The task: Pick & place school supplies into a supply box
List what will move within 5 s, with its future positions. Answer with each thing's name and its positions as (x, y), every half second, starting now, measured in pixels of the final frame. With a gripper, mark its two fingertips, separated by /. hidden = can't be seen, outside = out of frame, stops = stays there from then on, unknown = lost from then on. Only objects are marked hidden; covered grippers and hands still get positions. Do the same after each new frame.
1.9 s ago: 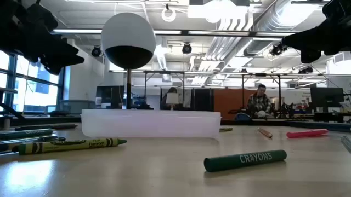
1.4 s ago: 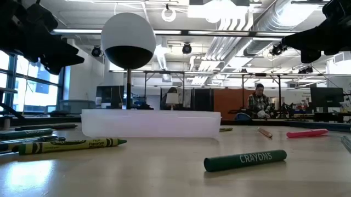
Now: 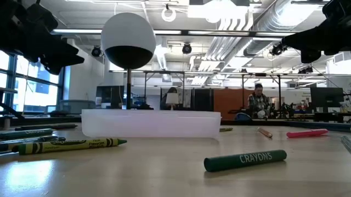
robot's left gripper: (84, 60)/(77, 51) (84, 61)/(77, 51) (84, 61)/(77, 51) (84, 61)/(77, 51) (84, 60)/(77, 51) (84, 61)/(77, 52) (85, 61)/(79, 52) (89, 43)/(83, 30) (92, 42)/(91, 33) (89, 59)/(90, 51) (92, 49)/(95, 42)
robot's right gripper: (284, 40)/(284, 40) (284, 40)/(284, 40) (284, 40)/(284, 40) (284, 40)/(284, 40) (284, 40)/(284, 40) (279, 45)/(279, 45) (291, 39)/(291, 39) (291, 39)/(291, 39) (289, 7)/(289, 7) (286, 4)/(286, 4) (283, 6)/(282, 6)

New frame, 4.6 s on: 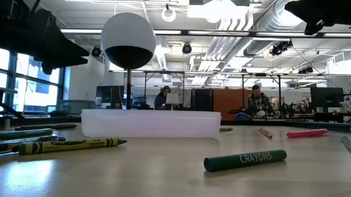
robot's left gripper: (89, 61)/(90, 54) (92, 47)/(95, 39) (92, 42)/(95, 33) (94, 40)/(96, 30) (95, 39)/(95, 28) (95, 41)/(96, 30) (94, 42)/(96, 31) (94, 44)/(95, 34) stops
robot's right gripper: (286, 4)/(286, 4) (282, 5)/(281, 6) (271, 24)/(261, 26) (256, 71)/(245, 73) (257, 120)/(246, 119) (260, 129)/(255, 128) (234, 112)/(229, 110) (259, 121)/(254, 120) (268, 119)/(264, 118) (270, 125)/(266, 124) (271, 142)/(267, 141)

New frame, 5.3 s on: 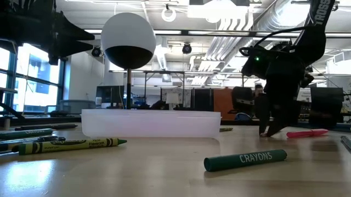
orange pencil: (265, 133) (265, 133) (264, 133) (265, 133) (255, 107) (213, 79) (168, 89) hidden hidden hidden hidden
robot's left gripper: (94, 46)/(95, 36) (94, 49)/(95, 40) (94, 49)/(95, 40) (94, 50)/(95, 40) (94, 50)/(95, 40) (94, 50)/(95, 40) (94, 50)/(95, 40) (94, 51)/(95, 41) (94, 51)/(95, 42) (87, 76)/(90, 66) (96, 49)/(98, 43)
robot's right gripper: (270, 144)/(266, 143) (270, 145)/(267, 144) (276, 154)/(272, 153) (270, 154)/(269, 154) (238, 101)/(238, 101) (183, 69)/(183, 69) (125, 92)/(125, 92) (120, 102)/(120, 102) stops

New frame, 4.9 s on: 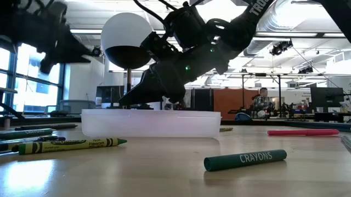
robot's left gripper: (93, 59)/(95, 52) (108, 51)/(109, 49) (112, 43)/(114, 42) (104, 57)/(105, 56) (101, 60)/(107, 58) (81, 87)/(89, 86) (71, 116)/(79, 116) (72, 123)/(80, 124) (67, 127)/(75, 128) (64, 131)/(70, 133) (62, 131)/(67, 133)

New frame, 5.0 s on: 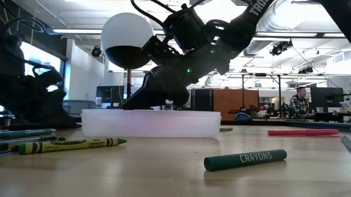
black pen: (47, 127) (46, 127) (54, 113) (107, 75) (154, 112) (158, 132) stops
robot's left gripper: (62, 131)/(67, 133) (68, 130)/(69, 131) (93, 111)/(94, 111) (141, 61)/(142, 60) (188, 117)/(189, 116) (190, 121)/(193, 121) (186, 45)/(187, 41) outside outside stops
robot's right gripper: (123, 107)/(123, 106) (123, 107)/(123, 105) (152, 66)/(152, 66) (193, 38)/(193, 38) (217, 22)/(216, 23) (224, 44)/(222, 44) (218, 71)/(215, 70) (209, 108)/(206, 107) (212, 117)/(208, 117) (214, 130)/(210, 129) (218, 149)/(215, 148)

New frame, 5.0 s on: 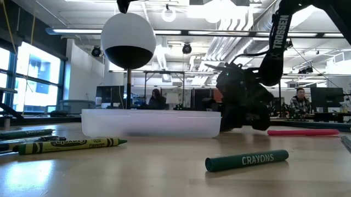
yellow-wrapped crayon: (223, 130) (218, 112) hidden hidden hidden hidden hidden hidden hidden hidden hidden
blue pen: (3, 132) (3, 132) (3, 132) (3, 132) (3, 132) (3, 132) (3, 132) (3, 132) (6, 132) (23, 130) (33, 130)
robot's left gripper: outside outside outside outside (160, 1)/outside (149, 23)/(151, 19) (84, 76)/(88, 73) (18, 111)/(26, 111) (15, 127)/(23, 128) (30, 134)/(32, 134) (63, 128)/(65, 128)
robot's right gripper: (218, 149)/(215, 148) (211, 124)/(211, 124) (188, 56)/(188, 56) (133, 82)/(133, 82) (118, 121)/(118, 121) (122, 122)/(124, 120) (129, 82)/(130, 81) (133, 82)/(134, 81) stops

